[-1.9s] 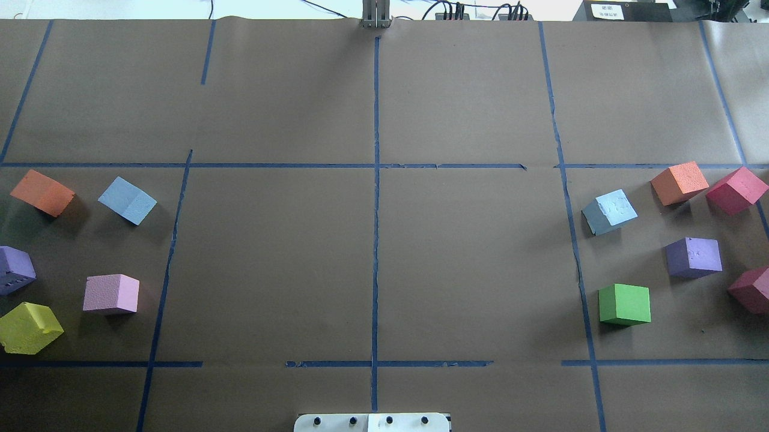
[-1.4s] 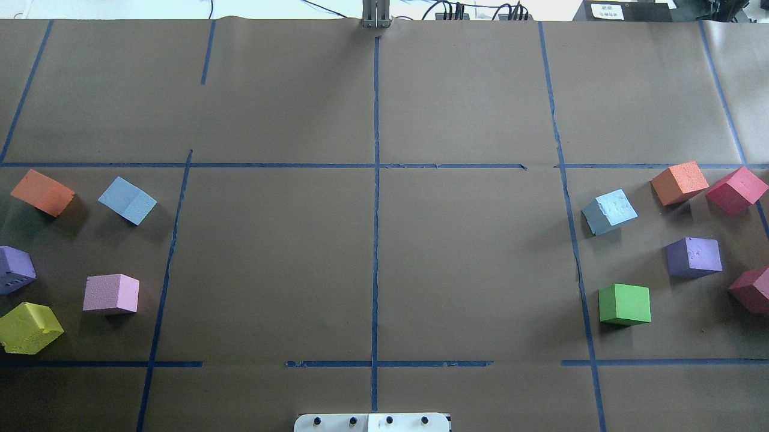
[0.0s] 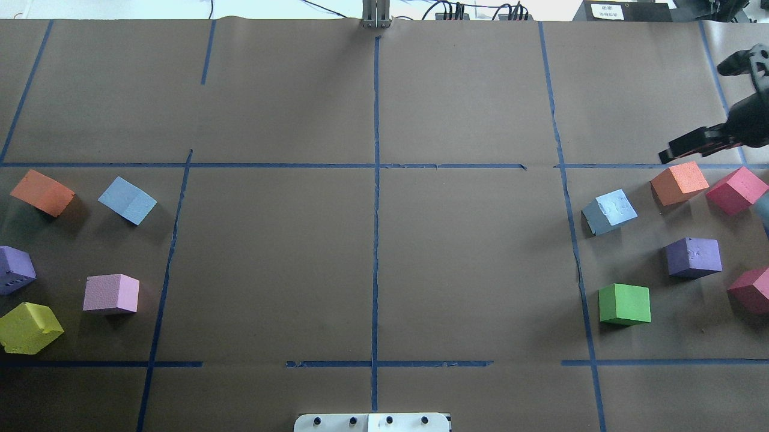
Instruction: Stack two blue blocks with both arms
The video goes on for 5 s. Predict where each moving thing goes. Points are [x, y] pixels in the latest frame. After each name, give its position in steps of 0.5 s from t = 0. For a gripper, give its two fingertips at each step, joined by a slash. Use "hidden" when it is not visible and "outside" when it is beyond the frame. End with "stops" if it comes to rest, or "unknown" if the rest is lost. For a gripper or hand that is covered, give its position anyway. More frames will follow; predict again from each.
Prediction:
light blue block: [609, 212] [609, 212] [609, 212] [609, 212] [609, 212] [601, 209] [558, 208] [478, 211] [398, 214] [373, 216] [376, 217]
robot's right gripper: [676, 157]/[714, 149] [595, 181]/[633, 175] [587, 202]/[625, 191] [599, 208]/[637, 196] [595, 220]/[632, 207] [590, 220]/[615, 211] [500, 203]/[525, 200] [373, 206]/[399, 209] [359, 213]/[385, 217] [363, 217]/[387, 219] [367, 219]/[391, 220]

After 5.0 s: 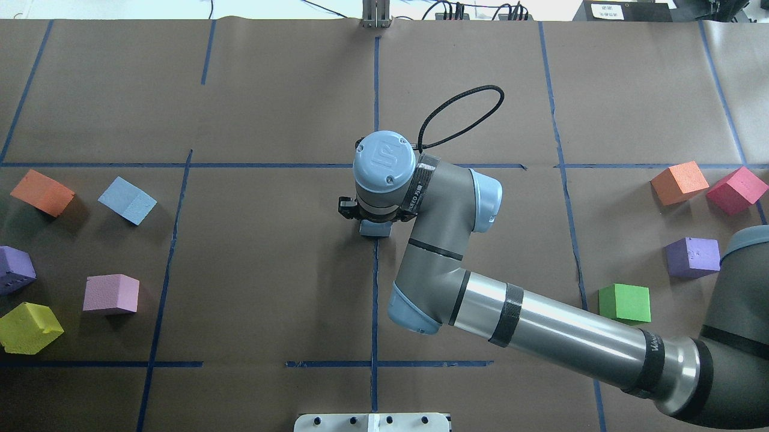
robot's left gripper: outside outside outside outside [11, 152]/[56, 153] [88, 170]/[132, 180] [105, 167]/[141, 189] [105, 171]/[139, 194] [105, 175]/[139, 198] [108, 181]/[141, 204] [115, 191]/[146, 213]
robot's right gripper: [367, 219]/[391, 220] [366, 220]/[398, 221] [356, 199]/[402, 201] [406, 150]/[460, 157] [506, 122]/[559, 129] [547, 128]/[599, 128] [548, 131]/[599, 131] [546, 130]/[595, 130] stops

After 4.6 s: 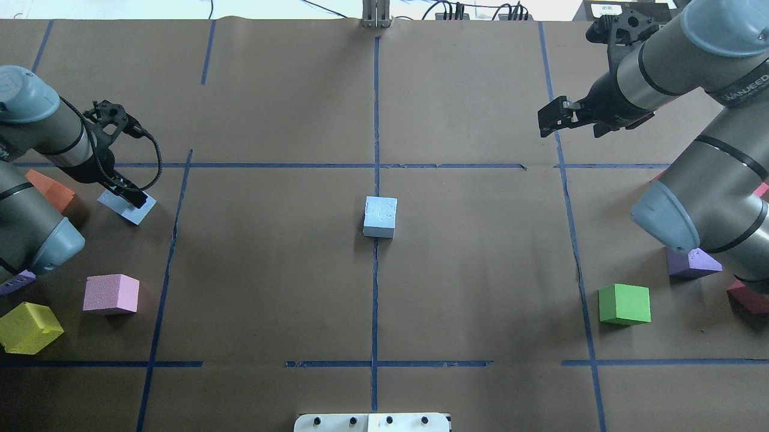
light blue block: [127, 200] [142, 193] [157, 187] [184, 183] [256, 193] [319, 199] [358, 200] [378, 203] stops
robot's left gripper: [109, 183]/[142, 205] [117, 193]/[146, 213] [131, 192]/[153, 206] [191, 175]/[218, 181] [276, 192]/[304, 193] [324, 209]/[354, 210] [353, 201]/[383, 203] [361, 208]/[391, 210] [368, 207]/[398, 209] stops
robot's right gripper: [544, 133]/[593, 133] [542, 136]/[591, 136] [540, 139]/[588, 138] [550, 135]/[599, 135] [562, 138]/[610, 137] [568, 143]/[616, 142] [570, 145]/[619, 144] [575, 149]/[623, 148] stops

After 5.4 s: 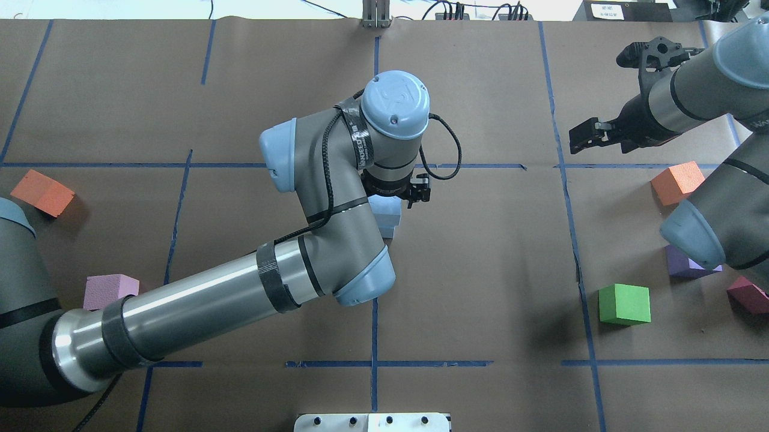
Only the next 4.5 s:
robot's left gripper: [360, 202]/[407, 205] [322, 163]/[373, 163] [250, 137]/[304, 136] [99, 118]/[151, 128] outside outside outside outside stops
robot's right gripper: [574, 149]/[621, 148] [575, 150]/[623, 149] [592, 139]/[640, 137] [692, 114]/[738, 112] outside outside outside outside stops

